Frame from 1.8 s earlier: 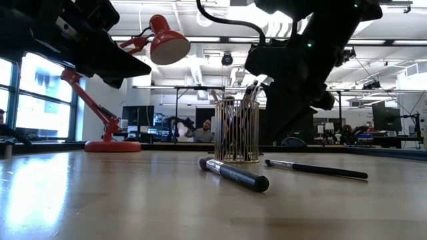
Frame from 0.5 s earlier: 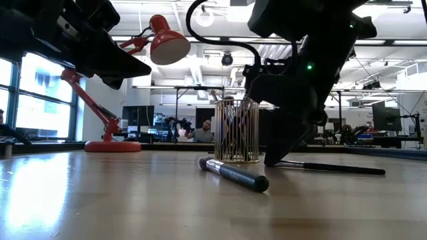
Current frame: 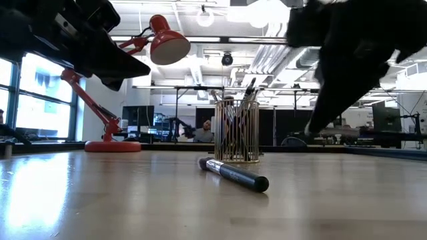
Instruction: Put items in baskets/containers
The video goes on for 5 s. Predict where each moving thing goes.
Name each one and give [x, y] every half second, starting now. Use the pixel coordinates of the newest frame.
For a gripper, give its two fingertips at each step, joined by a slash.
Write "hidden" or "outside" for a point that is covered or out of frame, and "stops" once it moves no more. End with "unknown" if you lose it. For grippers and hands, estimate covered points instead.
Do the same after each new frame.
slim black makeup brush with silver ferrule: [367, 134] [379, 87] [324, 51] [260, 28] [232, 73] [230, 98] [233, 115] [235, 125] stops
robot's left gripper: [149, 69]/[149, 69] [147, 67]/[147, 67] [147, 66]/[147, 66] [147, 67]/[147, 67] [146, 68]/[146, 68] [144, 70]/[144, 70] [144, 70]/[144, 70] [145, 71]/[145, 71] [165, 80]/[165, 80] [193, 81]/[193, 81] [204, 123]/[206, 122]
robot's right gripper: [311, 131]/[311, 131] [321, 75]/[321, 75] [301, 23]/[301, 23] outside [217, 35]/[217, 35] [215, 73]/[216, 73] [216, 78]/[218, 78] [244, 41]/[248, 42] [330, 107]/[331, 107] [373, 151]/[372, 151] [378, 154]/[378, 154]

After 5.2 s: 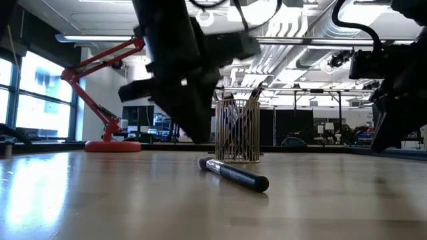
thick black makeup brush: [234, 174] [234, 174] [235, 175] [211, 176] [175, 171] [165, 136] [201, 87] [224, 79] [230, 110] [231, 122] [230, 123]
robot's left gripper: [202, 141]/[207, 140] [200, 148]/[219, 145] [203, 166]/[224, 164] [196, 179]/[208, 178] [193, 175]/[193, 175] [196, 110]/[196, 110] [216, 48]/[216, 48] [231, 41]/[231, 41] [239, 70]/[239, 70] [245, 82]/[248, 83] [239, 43]/[248, 43]
robot's right gripper: [375, 152]/[375, 152] [374, 152]/[374, 152] [370, 150]/[369, 150] [368, 149]/[368, 149] [368, 149]/[368, 149] [366, 148]/[366, 148] [362, 146]/[362, 146] [361, 145]/[361, 145] stops

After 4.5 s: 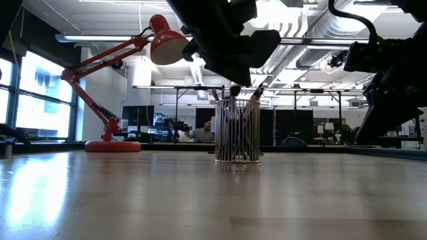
long thin black makeup brush: [243, 153] [243, 153] [243, 153] [243, 153] [243, 153] [243, 153] [243, 153] [249, 153] [259, 153] [291, 118] [302, 68]
robot's left gripper: [245, 82]/[248, 83] [239, 43]/[248, 43] [222, 67]/[222, 67] [171, 96]/[171, 96] [151, 97]/[151, 97] [154, 94]/[154, 94] [156, 90]/[156, 90] stops
robot's right gripper: [359, 144]/[359, 144] [358, 144]/[358, 144] [359, 144]/[358, 144] [336, 132]/[336, 132] [291, 139]/[296, 139] [266, 118]/[271, 121] [257, 145]/[263, 148] [257, 156]/[262, 157] [269, 157]/[269, 157] [309, 112]/[309, 112] [335, 55]/[335, 55]

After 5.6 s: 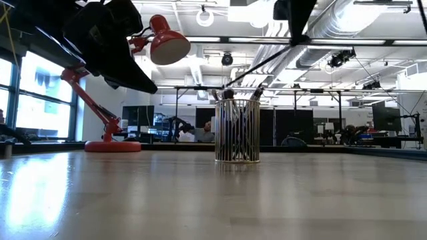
long thin black makeup brush: [267, 62] [261, 70] [255, 78] [253, 81] [243, 111] [240, 118] stops
robot's left gripper: [156, 89]/[156, 89] [153, 89]/[153, 89] [152, 89]/[152, 89] [152, 89]/[152, 89] [152, 89]/[152, 89] [152, 89]/[152, 89] [153, 88]/[153, 88] [156, 82]/[156, 82] [163, 62]/[163, 62] [128, 72]/[128, 72] [108, 62]/[108, 62]
robot's right gripper: [299, 41]/[299, 41] [285, 58]/[285, 58] [283, 59]/[283, 59] [281, 60]/[281, 60] [260, 60]/[261, 61] [244, 56]/[245, 58] [282, 17]/[282, 18] [327, 30]/[327, 30] [343, 79]/[343, 80] stops

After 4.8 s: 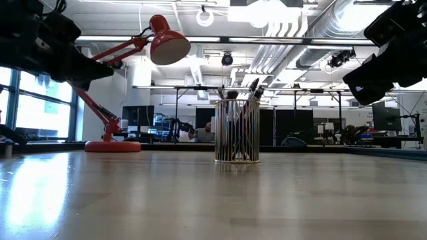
robot's left gripper: [113, 74]/[113, 74] [106, 57]/[106, 57] stops
robot's right gripper: [346, 77]/[345, 77] [346, 70]/[346, 70] [335, 66]/[335, 66] [333, 62]/[333, 62] [337, 58]/[337, 58] [340, 55]/[340, 55] stops

